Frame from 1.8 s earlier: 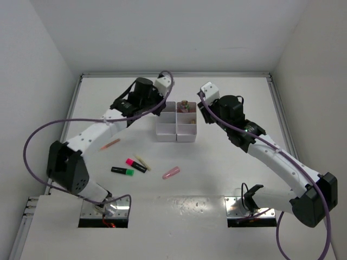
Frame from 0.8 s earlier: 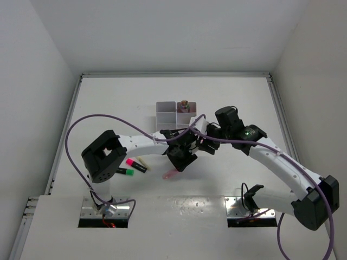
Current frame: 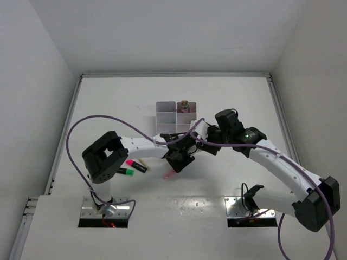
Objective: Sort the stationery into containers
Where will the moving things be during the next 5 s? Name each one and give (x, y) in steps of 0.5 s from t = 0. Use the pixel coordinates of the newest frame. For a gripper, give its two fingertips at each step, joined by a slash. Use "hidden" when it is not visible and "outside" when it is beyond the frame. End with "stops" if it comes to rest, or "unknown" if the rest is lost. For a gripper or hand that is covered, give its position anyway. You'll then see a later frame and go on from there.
translucent pink case: (171, 173) (170, 173) (163, 144) (164, 126) (165, 115) (166, 116) (166, 119) hidden hidden hidden hidden
robot's left gripper: (175, 165)/(179, 171) (175, 166)/(178, 170) (166, 134)/(170, 137) (164, 115)/(168, 117) (172, 103)/(175, 107) (170, 109)/(172, 113) (165, 106)/(170, 112) (139, 96)/(148, 96) (104, 135)/(107, 131) (109, 146)/(111, 138) (108, 148)/(109, 140)
robot's right gripper: (201, 148)/(204, 137) (202, 150)/(204, 139) (204, 138)/(204, 138) (205, 126)/(205, 125) (204, 128)/(206, 124) (204, 129)/(206, 125) (204, 130)/(206, 125) (204, 129)/(204, 129) (198, 139)/(204, 126) stops

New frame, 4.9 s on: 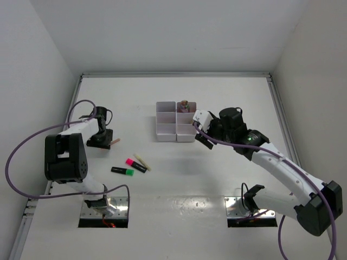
orange pen: (110, 144) (110, 143) (110, 144) (138, 124) hidden hidden hidden hidden hidden (162, 130) (162, 130)
robot's left gripper: (108, 148)/(110, 140) (106, 147)/(107, 141) (106, 144)/(106, 143) (129, 120)/(130, 119) (158, 117)/(160, 116) (165, 117)/(167, 116) (163, 119)/(164, 118) (161, 123)/(166, 120) (161, 119)/(167, 115) (137, 136)/(142, 130) (131, 156)/(137, 149)
robot's right gripper: (198, 138)/(204, 126) (198, 138)/(204, 126) (199, 138)/(205, 125) (201, 134)/(204, 127) (203, 129)/(204, 127) stops

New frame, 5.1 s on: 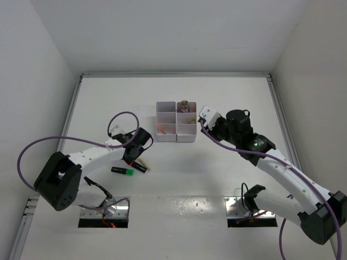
pale yellow pen: (143, 162) (143, 162) (144, 160) (155, 139) hidden hidden hidden hidden hidden hidden (164, 131)
robot's left gripper: (130, 157)/(137, 151) (134, 157)/(140, 151) (137, 154)/(138, 153) (154, 118)/(154, 118) (164, 110)/(164, 110) (160, 109)/(161, 109) (157, 115)/(158, 115) (158, 118)/(158, 117) (154, 123)/(162, 118) (148, 101)/(149, 100) (96, 127)/(116, 119)
robot's right gripper: (204, 129)/(209, 122) (204, 129)/(209, 122) (205, 129)/(209, 122) (205, 129)/(209, 122) (206, 129)/(211, 122) (209, 130)/(214, 123) (215, 124)/(221, 118) (216, 122)/(222, 116) (217, 122)/(224, 115) (213, 127)/(213, 127) (159, 161)/(160, 150)

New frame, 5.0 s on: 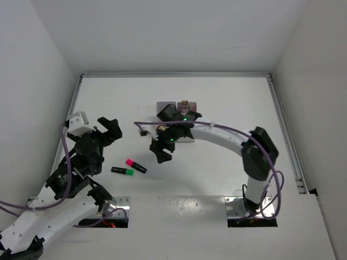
pink-capped black highlighter: (136, 166) (136, 166) (136, 166) (136, 166) (138, 163) (140, 163) (140, 163) (139, 165) (140, 166) (150, 160) hidden
robot's left gripper: (96, 127)/(116, 119) (69, 139)/(84, 125) (70, 138)/(86, 125) (71, 138)/(87, 125) (71, 138)/(87, 125) stops
robot's right gripper: (159, 161)/(160, 150) (135, 167)/(138, 157) (135, 166)/(138, 158) (132, 165)/(135, 158) (135, 155)/(135, 155) (150, 150)/(151, 141) (146, 169)/(143, 159) (140, 169)/(138, 160) (140, 167)/(139, 164) (150, 161)/(149, 158) (165, 142)/(165, 138)

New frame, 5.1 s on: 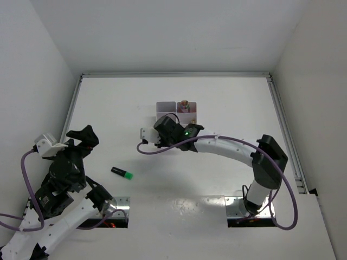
green-capped black highlighter: (122, 173) (122, 173) (122, 173) (122, 173) (122, 173) (122, 173) (122, 173) (122, 173) (122, 173) (122, 172) (130, 169)
robot's left gripper: (73, 137)/(90, 125) (73, 137)/(90, 125) (73, 137)/(90, 125) (73, 137)/(90, 125) (73, 137)/(90, 125) (73, 137)/(90, 125) (92, 128)/(96, 126) (77, 134)/(94, 124) stops
robot's right gripper: (171, 137)/(171, 133) (187, 127)/(188, 123) (184, 128)/(185, 124) (181, 124)/(182, 120) (184, 128)/(185, 124) (184, 128)/(186, 122) (162, 133)/(163, 124) (129, 170)/(131, 160) (120, 174)/(123, 165) (120, 173)/(123, 165) (124, 169)/(124, 166)

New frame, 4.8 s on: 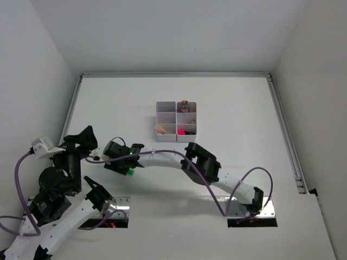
green-capped black highlighter: (123, 170) (143, 167) hidden hidden hidden hidden (184, 129) stops
robot's left gripper: (75, 134)/(91, 125) (75, 134)/(91, 125) (75, 134)/(91, 125) (75, 134)/(91, 125) (75, 134)/(91, 125) (75, 134)/(91, 125) (75, 134)/(91, 125) (75, 134)/(91, 125) (75, 134)/(91, 125) (76, 133)/(93, 124) (129, 124)/(147, 127)
robot's right gripper: (122, 170)/(123, 166) (137, 167)/(138, 164) (152, 152)/(153, 149) (171, 134)/(172, 131) (180, 128)/(181, 125) (180, 126)/(180, 123) (182, 128)/(182, 125) (183, 128)/(183, 125) (184, 130)/(185, 123) (183, 129)/(183, 122) (188, 108)/(203, 95)

